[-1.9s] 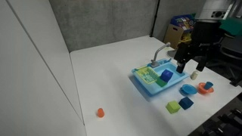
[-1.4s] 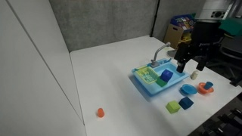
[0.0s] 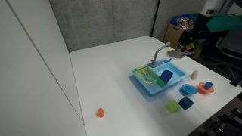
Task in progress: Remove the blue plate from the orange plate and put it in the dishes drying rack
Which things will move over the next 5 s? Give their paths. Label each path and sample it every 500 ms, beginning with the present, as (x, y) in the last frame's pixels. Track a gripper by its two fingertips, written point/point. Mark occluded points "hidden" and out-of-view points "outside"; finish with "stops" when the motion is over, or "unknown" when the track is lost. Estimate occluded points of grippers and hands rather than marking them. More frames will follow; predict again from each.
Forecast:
gripper: (200, 50)/(183, 52) (205, 50)/(188, 52) (209, 55)/(193, 56) (214, 64)/(198, 64) (217, 73)/(201, 73) (217, 74)/(201, 74) (220, 77)/(204, 78) (219, 78)/(203, 78) (221, 81)/(206, 80) (224, 82)/(209, 81) (220, 83)/(206, 82)

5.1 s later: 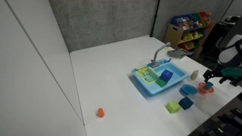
small blue cup: (208, 85) (208, 85) (209, 85) (204, 78) (199, 70) (190, 67) (182, 68) (179, 69) (173, 70) (165, 68) (159, 69)
gripper: (220, 83)/(206, 82) (219, 87)/(205, 86) (212, 87)/(206, 87) (207, 80)/(201, 80) (203, 71)/(197, 71) (192, 69)/(186, 69) (182, 70)/(177, 70) (182, 71)/(176, 70) (175, 72)/(170, 72) (167, 69)/(162, 69) (161, 70)/(156, 70)

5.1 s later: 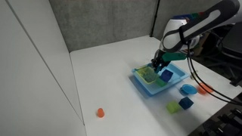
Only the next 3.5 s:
small blue cup: (158, 69) (155, 74) (152, 77) (150, 78) (148, 78) stops
gripper: (160, 71)/(155, 71) (158, 74)/(153, 75) (158, 76)/(151, 77) (162, 69)/(152, 70) (169, 61)/(158, 61) (183, 54)/(171, 56) (201, 48)/(188, 51) (219, 36)/(205, 39)

